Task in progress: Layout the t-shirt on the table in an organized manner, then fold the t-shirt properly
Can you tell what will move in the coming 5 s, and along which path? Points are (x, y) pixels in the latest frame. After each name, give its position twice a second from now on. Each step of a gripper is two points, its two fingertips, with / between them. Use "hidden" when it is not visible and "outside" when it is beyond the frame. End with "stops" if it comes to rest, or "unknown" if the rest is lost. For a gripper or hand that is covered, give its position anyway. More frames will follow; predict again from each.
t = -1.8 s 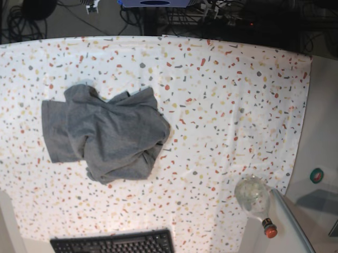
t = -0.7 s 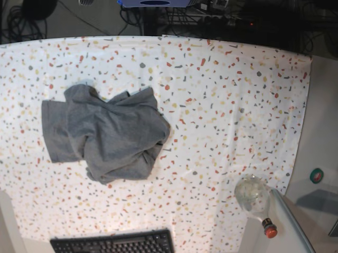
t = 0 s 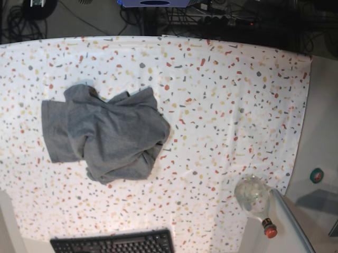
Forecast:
grey t-shirt: (107, 133) (107, 133) (107, 133) (107, 133) (107, 133) (107, 133) (107, 133) (107, 134) (117, 136) (118, 135) (120, 133)
robot's left gripper: outside (240, 72)/(240, 72) (231, 105)/(215, 101) (196, 98)/(181, 94) (179, 119)/(165, 117) (183, 120)/(172, 126) (171, 124)/(160, 128) (154, 133)/(153, 134) (184, 167)/(183, 167) (168, 154)/(167, 154) (192, 136)/(191, 136)
robot's right gripper: outside (53, 73)/(53, 73) (70, 114)/(53, 98) (80, 105)/(65, 89) (78, 105)/(65, 91) (78, 104)/(64, 90) (80, 105)/(65, 92) (75, 101)/(68, 95) (51, 116)/(50, 116) (55, 115)/(52, 113) (89, 85)/(79, 75)

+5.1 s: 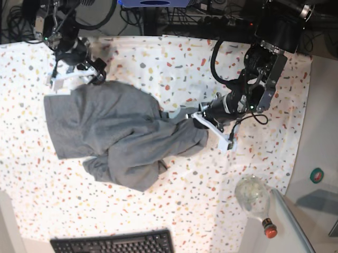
grey t-shirt: (121, 133) (119, 132) (117, 132) (107, 146) (83, 183) (66, 205) (81, 169) (95, 133) (95, 133) (98, 133) (113, 130)
robot's left gripper: (198, 129)/(197, 129) (197, 113)/(196, 113) (192, 116)/(191, 116) (151, 177)/(151, 176) outside (161, 186)/(160, 186) (152, 84)/(151, 84) (180, 88)/(164, 85) (168, 165)/(168, 165) (150, 159)/(150, 159) (171, 129)/(171, 129)
robot's right gripper: (95, 84)/(84, 72) (96, 104)/(88, 90) (83, 87)/(83, 86) (22, 163)/(22, 163) outside outside (1, 106)/(1, 106) outside (27, 96)/(26, 95) (52, 89)/(52, 89) (40, 118)/(40, 118)

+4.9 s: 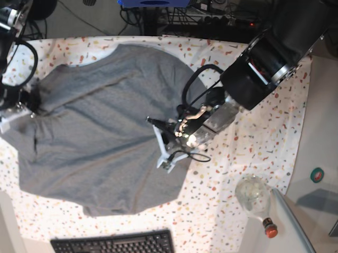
grey t-shirt: (108, 134) (132, 112) (130, 113) (129, 113) (121, 118) (85, 137) (75, 138) (75, 138) (75, 138) (75, 138) (75, 135)
robot's left gripper: (167, 140)/(167, 140) (149, 89)/(149, 89) (225, 143)/(225, 143) (267, 110)/(267, 110) (272, 108)/(272, 108) (273, 108)/(273, 108) (283, 96)/(282, 96) (297, 90)/(296, 91) (305, 82)/(289, 95) (304, 83)/(289, 96) (300, 83)/(284, 96)
robot's right gripper: (35, 105)/(35, 105) (65, 155)/(65, 155) (43, 131)/(33, 127) (60, 124)/(42, 116) (49, 122)/(49, 121) outside (59, 168)/(41, 164) (141, 127)/(118, 129) (156, 122)/(133, 125) (164, 118)/(143, 124) (160, 125)/(159, 125)

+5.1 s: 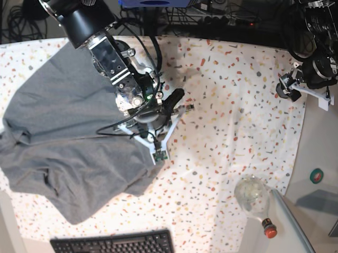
grey t-shirt: (76, 134) (69, 137) (64, 136) (61, 134) (60, 134) (60, 134) (60, 134) (60, 134) (61, 134) (70, 136) (75, 136)
robot's left gripper: (298, 84)/(281, 97) (284, 90)/(266, 101) (290, 87)/(270, 97) stops
robot's right gripper: (160, 137)/(159, 137) (101, 162)/(100, 162) (79, 180)/(79, 180) (43, 151)/(43, 151) (112, 149)/(94, 157) (105, 146)/(88, 159) (107, 151)/(97, 157) (106, 149)/(97, 155) (108, 153)/(108, 153) (137, 160)/(136, 161) (204, 150)/(201, 155)

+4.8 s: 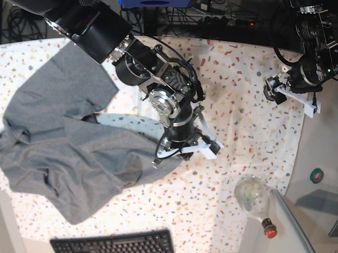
grey t-shirt: (74, 137) (76, 136) (77, 135) (78, 134) (78, 135) (79, 134) (81, 133) (82, 132) (83, 125) (88, 114) (75, 179)
robot's left gripper: (289, 88)/(269, 99) (276, 91)/(256, 99) (217, 116)/(193, 121) (200, 127)/(178, 134) (180, 134)/(160, 140) (187, 122)/(187, 122) (196, 119)/(195, 119) (200, 120)/(199, 120) (216, 109)/(215, 109) (224, 110)/(223, 110) (201, 247)/(200, 247)
robot's right gripper: (187, 161)/(187, 162) (191, 165)/(179, 175) (114, 156)/(99, 162) (89, 127)/(74, 128) (67, 106)/(55, 103) (32, 79)/(27, 70) (36, 82)/(29, 72) (49, 85)/(43, 79) (23, 58)/(23, 57) (13, 73)/(13, 73) outside

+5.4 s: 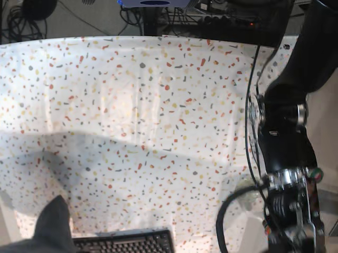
grey t-shirt: (48, 242) (100, 170) (108, 156) (116, 142) (118, 141) (120, 142) (120, 146) (120, 150) (120, 153) stops
robot's left gripper: outside (211, 146)/(210, 147) (221, 113)/(220, 113) (237, 95)/(236, 95) (235, 77)/(235, 77) (240, 80)/(239, 80) (227, 115)/(227, 115) (228, 126)/(227, 127) (227, 131)/(227, 131) (239, 130)/(214, 145) (289, 97)/(264, 112)
robot's right gripper: outside (2, 134)/(1, 134) (7, 99)/(7, 99) (12, 87)/(11, 87) (16, 79)/(16, 79) (15, 89)/(15, 89) (21, 126)/(21, 126) (21, 148)/(21, 148) (29, 152)/(29, 152) (26, 157)/(9, 152) (32, 108)/(17, 99)

